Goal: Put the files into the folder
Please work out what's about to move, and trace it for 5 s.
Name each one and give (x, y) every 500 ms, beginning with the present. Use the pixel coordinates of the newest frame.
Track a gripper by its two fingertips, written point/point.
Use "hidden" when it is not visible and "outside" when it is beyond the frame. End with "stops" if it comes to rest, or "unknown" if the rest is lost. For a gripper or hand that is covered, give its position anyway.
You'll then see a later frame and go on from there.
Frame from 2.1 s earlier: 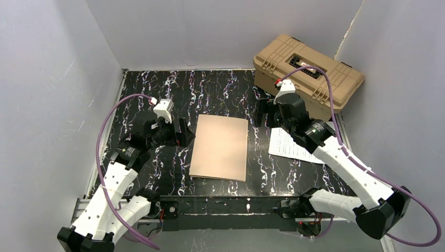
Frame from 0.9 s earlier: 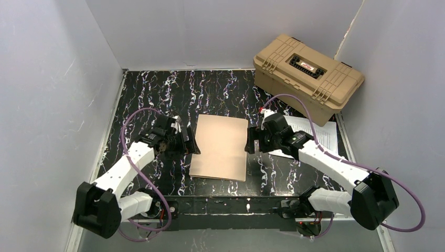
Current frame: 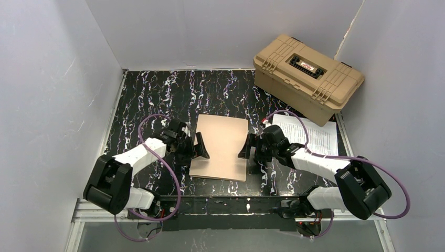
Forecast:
tan folder: (220, 147) (229, 146) stops
robot's left gripper: (192, 163)/(209, 157) (204, 166)/(221, 161) (197, 170)/(213, 164) (198, 170)/(206, 167) (201, 171)/(204, 169) (200, 172)/(203, 170) (200, 172)/(203, 170) stops
robot's right gripper: (239, 155)/(253, 158) (242, 156)/(257, 159) (247, 160)/(262, 163) (249, 162)/(264, 165) (248, 162)/(263, 164) (245, 158)/(258, 161) (243, 157)/(256, 160) stops

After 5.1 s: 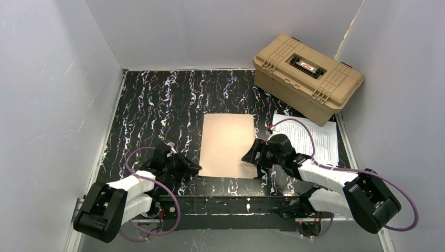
tan folder: (228, 145) (228, 145) (228, 144) (227, 141) (226, 140) (225, 136) (223, 132) (221, 131) (220, 132) stops
robot's left gripper: (199, 169)/(200, 168) (199, 169)/(200, 168) (199, 169)/(200, 167) (199, 169)/(200, 167) (198, 169)/(199, 168) (189, 170)/(197, 163) (183, 159)/(199, 151) (183, 151)/(200, 144) (188, 134)/(204, 126) (185, 131)/(200, 119) (188, 131)/(191, 129)
robot's right gripper: (242, 158)/(254, 162) (245, 159)/(253, 162) (247, 164)/(252, 167) (245, 162)/(248, 163) (243, 156)/(243, 156) (240, 148)/(240, 148) (234, 139)/(234, 139) (228, 138)/(228, 138) (223, 145)/(223, 145) (214, 155)/(214, 155) (207, 155)/(207, 155)

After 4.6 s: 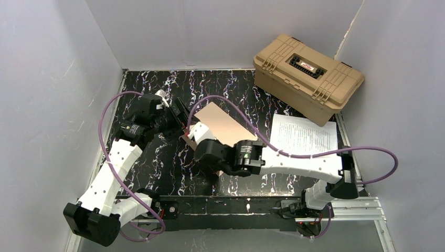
tan folder: (215, 136) (220, 135) (226, 135) (229, 136) (226, 142) (226, 144) (226, 144) (226, 144) (226, 144) (219, 142) (213, 141)
white densely printed sheet: (305, 139) (305, 139) (305, 139) (308, 140) (309, 140) (309, 140) (309, 140) (308, 140) (307, 141) (296, 143) (288, 147)
robot's left gripper: (184, 132)/(199, 120) (189, 131)/(190, 130) (191, 130)/(191, 129) (196, 130)/(196, 130) (177, 139)/(190, 136) (173, 142)/(193, 137) (195, 142)/(213, 138) (200, 147)/(217, 144) (199, 148)/(216, 145) (196, 148)/(214, 146) (194, 149)/(213, 147)
robot's right gripper: (211, 156)/(211, 156) (207, 156)/(207, 156) (201, 158)/(216, 145) (223, 154)/(242, 141) (226, 148)/(244, 139) (229, 145)/(247, 138) (259, 137)/(279, 136) (281, 134)/(300, 140) (275, 139)/(292, 145) (267, 140)/(282, 145) (253, 150)/(269, 153)

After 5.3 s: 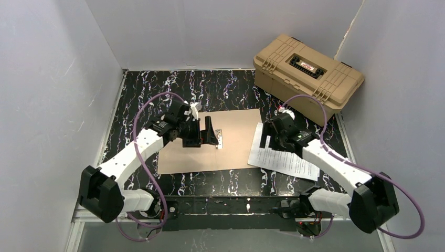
white densely printed sheet: (285, 151) (285, 151) (285, 151) (284, 151) (282, 150) (277, 147) (276, 147) (272, 144) (262, 132) (247, 127) (239, 126)
robot's left gripper: (201, 146)/(218, 143) (223, 145)/(240, 142) (236, 141)/(253, 138) (242, 141)/(259, 140) (243, 141)/(259, 140) (244, 143)/(250, 142) (245, 144)/(245, 144) (242, 136)/(243, 136) (235, 125)/(236, 125) (225, 127)/(226, 127) (223, 127)/(223, 127)
robot's right gripper: (261, 144)/(279, 147) (282, 142)/(302, 147) (302, 141)/(320, 151) (311, 146)/(326, 159) (301, 146)/(315, 159) (296, 145)/(309, 158) (296, 146)/(308, 159) (297, 145)/(310, 159) (297, 128)/(309, 140) (268, 131)/(279, 142) (249, 141)/(259, 152)

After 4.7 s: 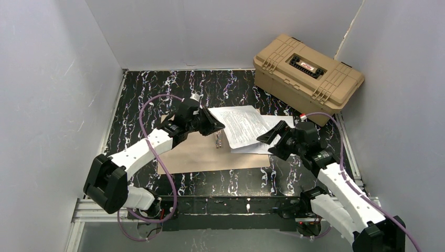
white densely printed sheet: (241, 126) (237, 125) (234, 127) (237, 131) (242, 131) (239, 127) (233, 128) (228, 131) (225, 132) (224, 130) (224, 127)
robot's left gripper: (224, 126)/(224, 125) (222, 125)/(223, 125) (221, 128)/(221, 128) (217, 135)/(217, 134) (207, 152)/(215, 140) (190, 154)/(206, 145) (196, 144)/(209, 137) (205, 137)/(211, 135) (210, 137)/(210, 137) stops
robot's right gripper: (258, 138)/(268, 149) (246, 140)/(255, 151) (243, 134)/(249, 144) (248, 135)/(249, 135) (251, 130)/(251, 130) (245, 121)/(245, 121) (238, 126)/(238, 126) (239, 132)/(239, 132) (241, 132)/(241, 132) (243, 138)/(243, 134) (242, 136)/(242, 136)

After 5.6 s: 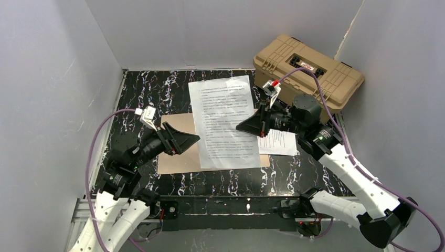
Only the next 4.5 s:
tan folder: (212, 141) (212, 141) (212, 141) (212, 141) (212, 141) (212, 141) (213, 141) (216, 140) (220, 140) (221, 140)
white densely printed sheet: (224, 123) (216, 116) (208, 111) (203, 111) (201, 114) (199, 117) (198, 122) (196, 127) (195, 130) (194, 136)
robot's left gripper: (190, 135)/(199, 135) (162, 154)/(180, 144) (157, 155)/(174, 142) (152, 157)/(166, 141) (153, 157)/(163, 140) (154, 150)/(163, 132) (157, 148)/(165, 130) (160, 146)/(168, 129) (166, 145)/(174, 129) (167, 146)/(175, 129)
robot's right gripper: (236, 126)/(236, 126) (224, 117)/(224, 117) (213, 111)/(213, 111) (206, 111)/(206, 111) (205, 113)/(205, 113) (205, 115)/(205, 115) (204, 120)/(204, 120) (202, 126)/(202, 126) (202, 128)/(202, 128) (202, 134)/(202, 134)

